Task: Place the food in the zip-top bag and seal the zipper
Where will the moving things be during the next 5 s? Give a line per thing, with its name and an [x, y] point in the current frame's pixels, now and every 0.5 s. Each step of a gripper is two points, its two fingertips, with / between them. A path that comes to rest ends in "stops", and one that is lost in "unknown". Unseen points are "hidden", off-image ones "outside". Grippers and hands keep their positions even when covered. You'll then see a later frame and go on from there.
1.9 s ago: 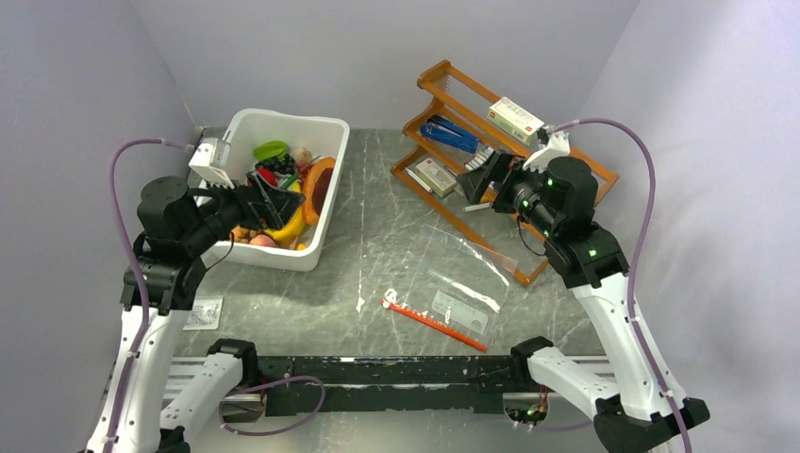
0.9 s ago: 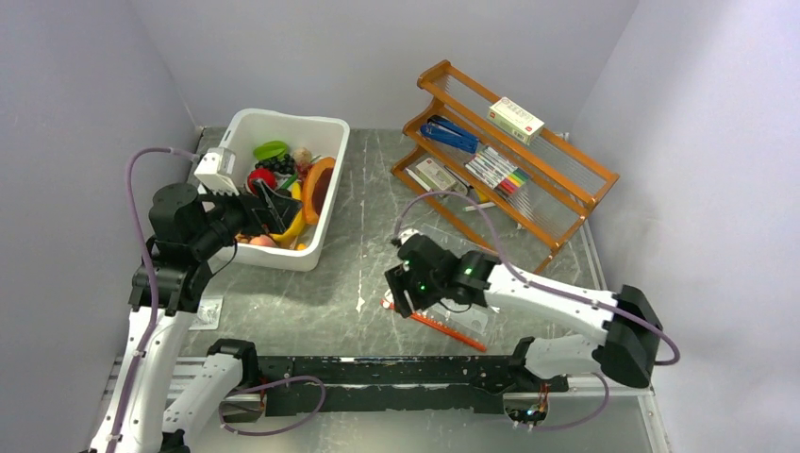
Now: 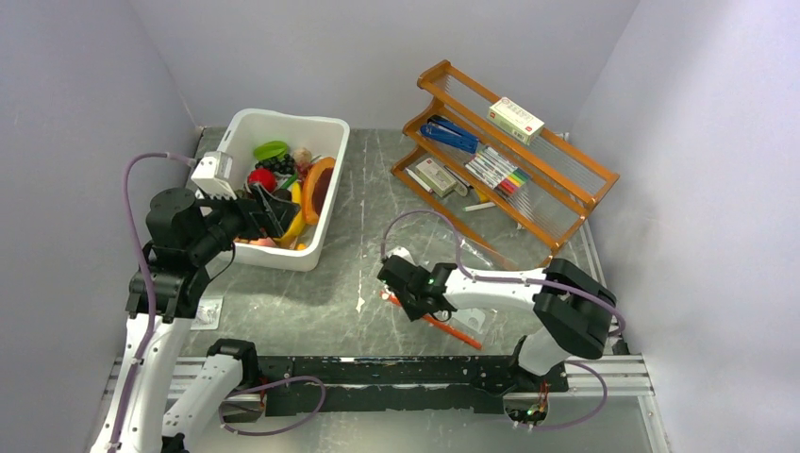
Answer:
clear zip-top bag with red zipper: [452, 282] [445, 291] [429, 279] [429, 279] [435, 278] [443, 274] [448, 269] [446, 271] [443, 274] [442, 275] [439, 279]
robot's left gripper: [262, 203]/[297, 204] [264, 203]/[297, 204] [269, 203]/[301, 203] [266, 204]/[299, 205] [266, 208]/[297, 207] [269, 218]/[298, 216] [289, 228]/[311, 226] [351, 255]/[365, 250] [381, 254]/[396, 249] [394, 264]/[406, 261] [398, 267]/[406, 266]
robot's right gripper: [411, 310]/[416, 307] [378, 286]/[380, 285] [378, 282]/[391, 274] [367, 296]/[388, 286] [371, 293]/[381, 289] [383, 284]/[385, 283] [408, 269]/[409, 269] [408, 270]/[410, 270] [414, 271]/[415, 271] [412, 276]/[414, 276] [412, 279]/[413, 279]

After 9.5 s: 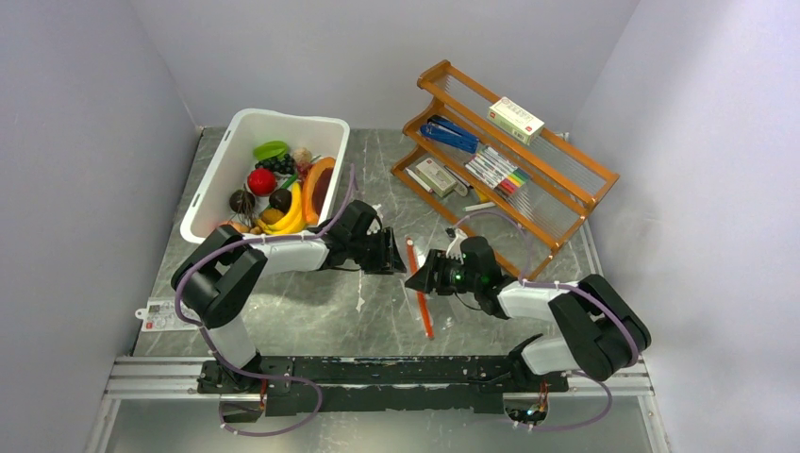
clear zip-top bag with red zipper: [446, 280] [442, 279] [440, 280] [439, 280] [438, 278] [438, 277] [441, 278] [432, 267] [406, 237] [393, 248] [393, 246]
robot's left gripper: [393, 272]/[405, 271] [394, 272]/[407, 270] [394, 271]/[407, 270] [392, 272]/[403, 271] [394, 272]/[398, 271] [394, 272]/[398, 271] [394, 273]/[398, 273] [395, 272]/[399, 272] [392, 244]/[401, 243] [388, 240]/[396, 240] [381, 234]/[384, 234]
robot's right gripper: [406, 283]/[419, 284] [400, 282]/[409, 282] [397, 286]/[404, 286] [391, 288]/[399, 287] [395, 285]/[403, 284] [401, 282]/[410, 282] [397, 286]/[405, 285] [399, 279]/[404, 279] [390, 223]/[392, 222] [393, 228]/[395, 228] [407, 234]/[409, 233]

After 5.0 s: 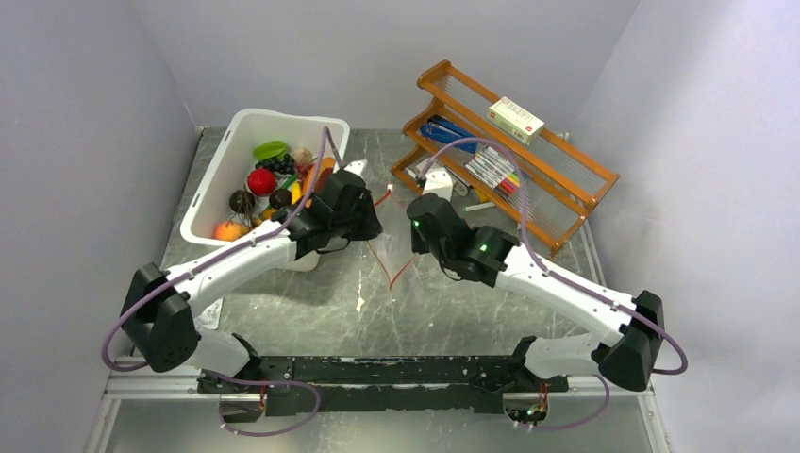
clear zip-top bag with red zipper: [394, 245] [393, 243] [388, 245] [388, 248] [400, 250] [417, 252] [428, 253] [424, 253] [427, 242] stops
robot's left gripper: [379, 228]/[381, 228] [375, 208]/[378, 208] [381, 229]/[384, 229] [384, 228]/[387, 228] [357, 217]/[364, 214] [359, 248]/[359, 246] [353, 254]/[353, 252] [350, 240]/[350, 235] [294, 193]/[325, 183] [291, 193]/[311, 189] [301, 185]/[320, 182]
robot's right gripper: [415, 228]/[417, 228] [430, 237]/[432, 237] [401, 245]/[413, 246] [406, 236]/[408, 237] [430, 237]/[432, 237] [435, 244]/[437, 244] [436, 244]/[438, 244] [429, 242]/[431, 242] [425, 236]/[427, 236] stops

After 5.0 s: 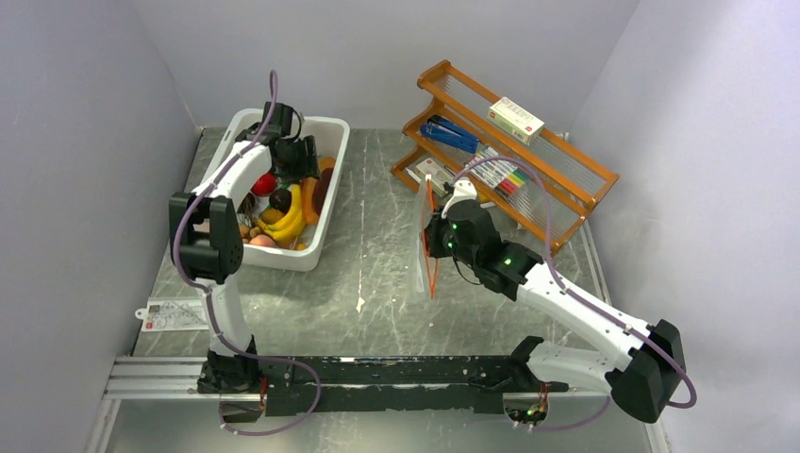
clear zip-top bag with red zipper: [426, 239] [426, 239] [426, 239] [422, 237] [418, 235] [394, 226] [392, 225] [384, 250] [374, 248] [363, 243] [358, 235]
orange and dark red food slice: [319, 190] [319, 190] [320, 189] [308, 166] [297, 143] [312, 158] [308, 160] [303, 168] [313, 175] [318, 156] [324, 156]
robot's left gripper: [301, 183]/[321, 179] [308, 187]/[326, 183] [320, 185]/[326, 183] [306, 168]/[310, 167] [285, 141]/[289, 141] [300, 160]/[302, 161] [297, 164]/[300, 164] [292, 176]/[294, 176] [302, 179]/[303, 179] [308, 159]/[310, 159] [316, 161]/[319, 161]
robot's right gripper: [421, 234]/[422, 234] [421, 234]/[422, 234] [422, 234]/[423, 233] [419, 234]/[420, 234] [415, 226]/[416, 226] [395, 207]/[397, 208] [386, 212]/[388, 211] [398, 240]/[400, 239] [376, 222]/[378, 222] [360, 212]/[361, 212] [362, 208]/[364, 209]

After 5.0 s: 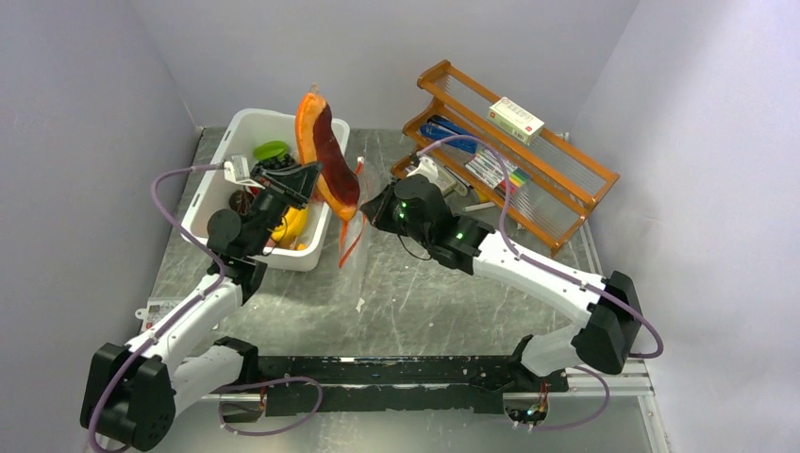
clear zip-top bag with red zipper: [358, 234] [364, 233] [356, 229] [354, 224] [350, 220] [399, 251] [421, 254] [426, 245] [428, 241] [427, 250] [408, 240]
orange and dark red food slice: [325, 156] [330, 163] [328, 163] [335, 175] [339, 181] [385, 230] [390, 251] stops
robot's left gripper: [316, 161]/[319, 162] [321, 167]/[325, 167] [320, 168]/[322, 168] [327, 179]/[330, 180] [329, 184]/[333, 186] [325, 184]/[344, 198] [331, 228]/[349, 226] [314, 226]/[338, 225] [320, 246]/[342, 241] [337, 233]/[347, 231] [343, 216]/[345, 217]
robot's right gripper: [363, 207]/[364, 207] [360, 200]/[362, 200] [361, 196]/[362, 197] [359, 187]/[360, 188] [353, 182]/[354, 183] [377, 200]/[378, 200] [379, 225]/[380, 225] [390, 221]/[391, 220] [392, 218]/[393, 218] [384, 215]/[384, 214] [362, 211]/[363, 211]

